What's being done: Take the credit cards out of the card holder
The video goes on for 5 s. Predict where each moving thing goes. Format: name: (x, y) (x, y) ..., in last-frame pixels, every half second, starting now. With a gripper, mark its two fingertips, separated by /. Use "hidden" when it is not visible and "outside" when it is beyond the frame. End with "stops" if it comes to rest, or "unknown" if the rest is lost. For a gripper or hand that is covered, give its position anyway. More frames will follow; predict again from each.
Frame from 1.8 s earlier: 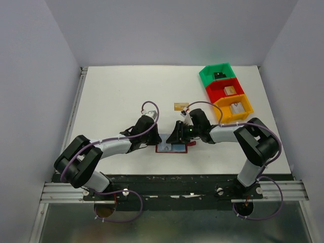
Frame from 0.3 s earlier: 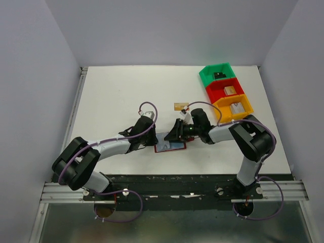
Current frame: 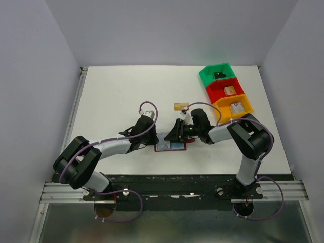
red card holder: (171, 142) (171, 142) (172, 142) (172, 143) (173, 143) (173, 143) (173, 143) (174, 143) (177, 142) stops
silver credit card: (164, 144) (164, 144) (164, 145) (165, 145) (166, 145) (167, 145) (166, 145) (167, 145) (169, 144) stops

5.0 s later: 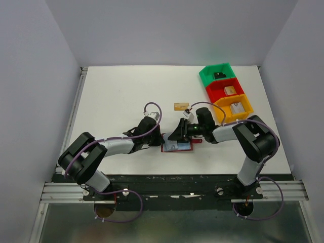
silver credit card: (171, 144) (171, 145) (172, 145) (173, 145) (174, 145) (175, 145) (182, 142) (187, 131) (176, 137) (173, 145) (171, 149)
robot's left gripper: (164, 141)/(164, 141) (164, 141)/(164, 141) (164, 141)/(164, 141) (164, 141)/(164, 141) (163, 141)/(163, 141) (162, 141)/(162, 141) (160, 142)/(160, 142) (155, 135)/(163, 135) (157, 122)/(164, 129) (164, 134)/(166, 139) (165, 137)/(166, 141)
robot's right gripper: (168, 139)/(171, 141) (170, 139)/(173, 141) (172, 139)/(175, 141) (174, 140)/(176, 141) (177, 140)/(178, 141) (179, 141)/(179, 141) (184, 141)/(184, 141) (190, 131)/(190, 131) (174, 141)/(174, 141) (173, 147)/(173, 147) (174, 148)/(174, 148)

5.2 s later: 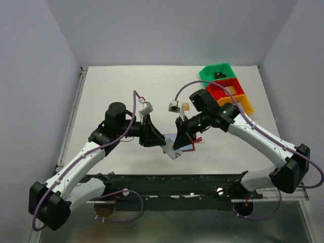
silver credit card: (171, 149) (171, 147) (162, 124) (157, 102) (159, 95) (160, 96) (160, 98) stops
robot's left gripper: (165, 139)/(166, 142) (166, 142)/(166, 142) (156, 121)/(156, 121) (155, 95)/(155, 95) (155, 93)/(155, 93) (155, 94)/(155, 94) (156, 96)/(156, 95) (154, 98)/(157, 96) (147, 99)/(154, 95) (133, 96)/(145, 89) (143, 126)/(154, 122)
robot's right gripper: (173, 148)/(173, 148) (173, 147)/(173, 147) (189, 122)/(198, 116) (188, 131)/(197, 128) (184, 130)/(193, 128) (183, 129)/(192, 126) (182, 129)/(191, 126) (183, 130)/(192, 127) (184, 129)/(194, 126) (192, 127)/(204, 128) (196, 138)/(205, 138)

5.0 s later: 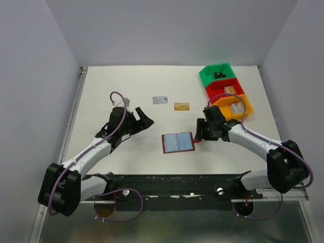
red card holder: (178, 143) (178, 143) (174, 143) (171, 143) (171, 143) (172, 144) stops
robot's left gripper: (142, 126)/(153, 122) (148, 130)/(159, 127) (159, 133)/(168, 132) (159, 137)/(169, 136) (159, 139)/(168, 138) (161, 139)/(170, 139) (165, 139)/(174, 140) (170, 137)/(178, 139) (172, 136)/(181, 138) (166, 137)/(176, 139) (158, 135)/(169, 137)
robot's right gripper: (196, 138)/(206, 138) (197, 140)/(198, 140) (193, 142)/(193, 142) (190, 141)/(190, 141) (190, 142)/(190, 142) (189, 142)/(189, 142) (189, 143)/(189, 143) (189, 143)/(189, 143) (189, 143)/(189, 143) (190, 143)/(190, 143) (192, 139)/(197, 139)

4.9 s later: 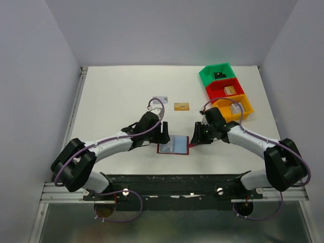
robot's left gripper: (159, 137)/(169, 139) (169, 131)/(169, 131) (166, 138)/(166, 138) (163, 139)/(163, 139) (161, 141)/(161, 141) (161, 140)/(161, 140) (161, 142)/(161, 142) stops
robot's right gripper: (191, 142)/(196, 143) (178, 133)/(182, 133) (174, 139)/(175, 139) (172, 143)/(174, 144) (172, 143)/(174, 144) (171, 141)/(173, 142) (171, 143)/(173, 143) (170, 143)/(172, 143) (171, 142)/(173, 143) (168, 142)/(171, 143) (168, 144)/(171, 145)

